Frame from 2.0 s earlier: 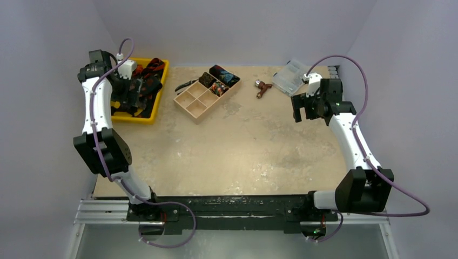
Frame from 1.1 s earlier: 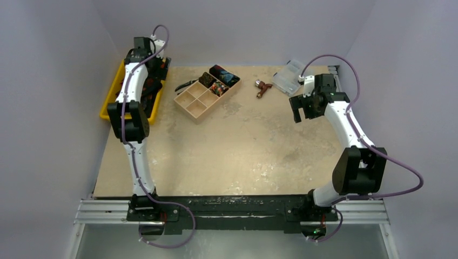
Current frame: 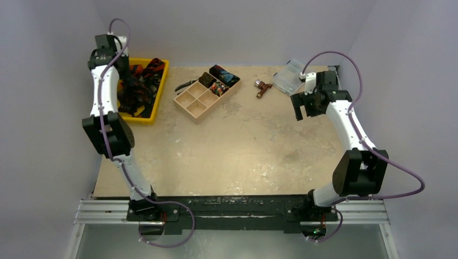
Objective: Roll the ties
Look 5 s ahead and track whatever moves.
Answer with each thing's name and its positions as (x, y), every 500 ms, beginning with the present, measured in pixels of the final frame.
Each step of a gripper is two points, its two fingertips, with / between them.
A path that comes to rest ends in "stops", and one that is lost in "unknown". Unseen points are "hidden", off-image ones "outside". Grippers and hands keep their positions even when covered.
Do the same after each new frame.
dark tie with orange flowers: (142, 84) (141, 74) (153, 54) (180, 57) (198, 86) (206, 103) (240, 152) (242, 155) (242, 155) (242, 155) (248, 157)
robot's left gripper: (127, 77)/(127, 77) (123, 50)/(123, 50) (141, 33)/(141, 33) (172, 32)/(172, 32) (176, 61)/(176, 61) (203, 81)/(203, 81) (224, 105)/(235, 117) (184, 154)/(186, 174) (194, 160)/(191, 180) (200, 167)/(196, 181) (193, 159)/(193, 159)
robot's right gripper: (297, 117)/(316, 111) (295, 114)/(314, 108) (293, 112)/(312, 106) (294, 109)/(313, 102) (295, 110)/(315, 102) (296, 110)/(316, 104) (312, 122)/(333, 116) (282, 144)/(295, 128) (267, 148)/(275, 130) (266, 151)/(272, 135) (273, 154)/(273, 154)

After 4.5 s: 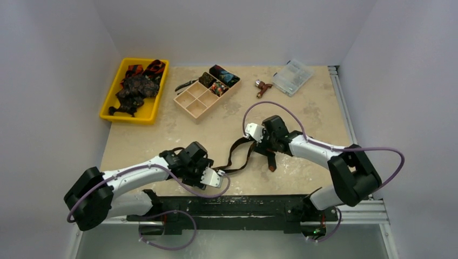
dark tie with orange flowers: (242, 155) (248, 157) (247, 157) (246, 156) (245, 156) (245, 156) (246, 164) (244, 166) stops
robot's left gripper: (200, 167)/(196, 180) (192, 159)/(192, 159) (182, 169)/(181, 170) (180, 157)/(180, 159) (227, 130)/(228, 150) (262, 140)/(263, 156) (266, 160)/(266, 160) (253, 163)/(253, 163) (246, 159)/(249, 162) (211, 125)/(217, 135) (161, 160)/(161, 176)
robot's right gripper: (267, 151)/(272, 135) (274, 156)/(274, 156) (280, 177)/(280, 175) (286, 155)/(288, 142) (301, 148)/(310, 135) (312, 147)/(315, 144) (313, 150)/(313, 150) (308, 161)/(311, 160) (308, 149)/(318, 143) (280, 166)/(285, 151) (279, 167)/(281, 156)

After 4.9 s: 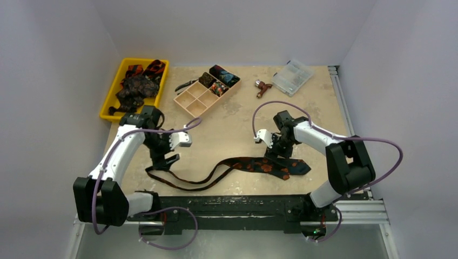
dark tie with orange flowers: (242, 167) (244, 166) (247, 169) (247, 171) (247, 171) (247, 171) (247, 171) (247, 171) (248, 170) (253, 169) (263, 168)
robot's left gripper: (168, 155)/(170, 171) (165, 165)/(160, 182) (163, 172)/(163, 172) (166, 165)/(165, 167) (163, 123)/(167, 135) (183, 123)/(189, 143) (186, 130)/(193, 148) (182, 129)/(191, 147) (182, 133)/(189, 152) (181, 138)/(187, 157) (198, 144)/(198, 163)
robot's right gripper: (278, 168)/(281, 156) (280, 162)/(281, 157) (290, 167)/(291, 165) (303, 175)/(303, 171) (301, 136)/(305, 123) (289, 148)/(294, 128) (288, 180)/(287, 164) (288, 174)/(287, 169) (292, 169)/(292, 166) (294, 168)/(294, 168) (308, 163)/(308, 154)

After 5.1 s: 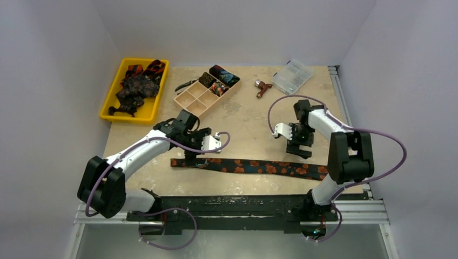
dark tie with orange flowers: (266, 167) (266, 167) (266, 168) (266, 169) (266, 169) (267, 167) (278, 158) (290, 154) (298, 153) stops
robot's left gripper: (204, 146)/(202, 166) (234, 154)/(228, 173) (240, 163)/(237, 173) (239, 156)/(237, 168) (225, 143)/(226, 161) (214, 145)/(217, 163) (208, 148)/(210, 166) (205, 146)/(208, 164) (205, 146)/(208, 164) (208, 142)/(212, 160) (210, 138)/(216, 156)
robot's right gripper: (303, 158)/(304, 142) (298, 162)/(302, 148) (310, 160)/(316, 148) (311, 174)/(316, 158) (308, 180)/(309, 163) (310, 170)/(311, 163) (323, 161)/(324, 157) (340, 158)/(341, 153) (353, 156)/(354, 150) (359, 152)/(363, 135) (309, 145)/(310, 126)

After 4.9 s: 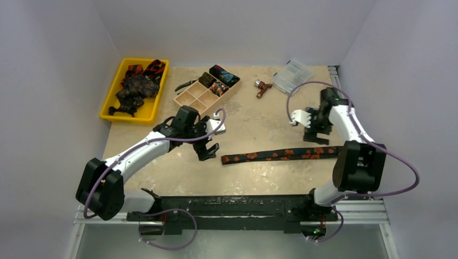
robot's left gripper: (210, 138)/(216, 156) (207, 136)/(216, 152) (208, 139)/(216, 153) (224, 147)/(225, 165) (233, 152)/(234, 169) (240, 153)/(241, 165) (237, 148)/(238, 155) (230, 121)/(235, 141) (219, 123)/(230, 134) (216, 141)/(226, 141) (226, 152)/(231, 152)
robot's right gripper: (318, 143)/(320, 124) (287, 162)/(286, 144) (289, 164)/(289, 155) (290, 160)/(290, 154) (295, 158)/(295, 153) (297, 155)/(297, 150) (297, 157)/(298, 143) (287, 133)/(296, 114) (260, 120)/(271, 108) (251, 146)/(256, 144) (251, 149)/(251, 149)

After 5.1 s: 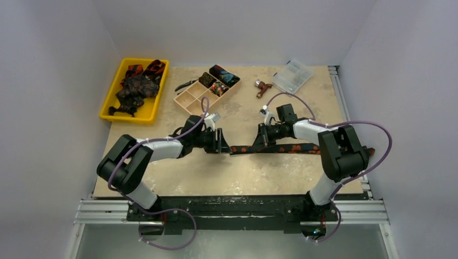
robot's left gripper: (227, 152)/(232, 152) (231, 153)/(234, 152) (235, 149)/(236, 149) (247, 142)/(247, 142) (249, 145)/(249, 145) (250, 146)/(250, 146) (251, 150)/(252, 150) (251, 150)/(251, 150) (248, 146)/(253, 147) (241, 143)/(245, 159) (240, 148)/(243, 164)
robot's right gripper: (251, 150)/(251, 150) (249, 148)/(249, 148) (249, 150)/(249, 150) (249, 150)/(249, 150) (252, 151)/(252, 151) (259, 147)/(262, 147) (257, 145)/(260, 145) (253, 145)/(255, 146) (254, 146)/(254, 146) (253, 150)/(253, 150) (251, 154)/(251, 154)

